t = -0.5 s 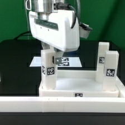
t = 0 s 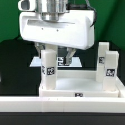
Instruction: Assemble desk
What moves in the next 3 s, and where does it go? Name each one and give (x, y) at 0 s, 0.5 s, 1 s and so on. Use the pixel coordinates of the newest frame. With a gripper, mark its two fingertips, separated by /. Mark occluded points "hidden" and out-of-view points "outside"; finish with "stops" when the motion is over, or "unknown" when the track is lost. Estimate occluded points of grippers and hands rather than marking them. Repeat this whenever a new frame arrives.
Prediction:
white desk tabletop: (79, 86) (79, 86) (78, 86) (77, 86) (77, 86) (74, 86) (74, 86)
white desk leg: (49, 70) (49, 70) (49, 70) (48, 69) (47, 69) (44, 68) (43, 69)
white desk leg: (111, 71) (111, 71) (110, 71) (109, 72) (108, 73) (105, 74) (105, 74)
gripper: (44, 59)/(65, 63) (39, 60)/(63, 61) (35, 61)/(60, 60) (40, 61)/(54, 60) (41, 60)/(52, 60) (38, 59)/(49, 60) (37, 59)/(48, 61)

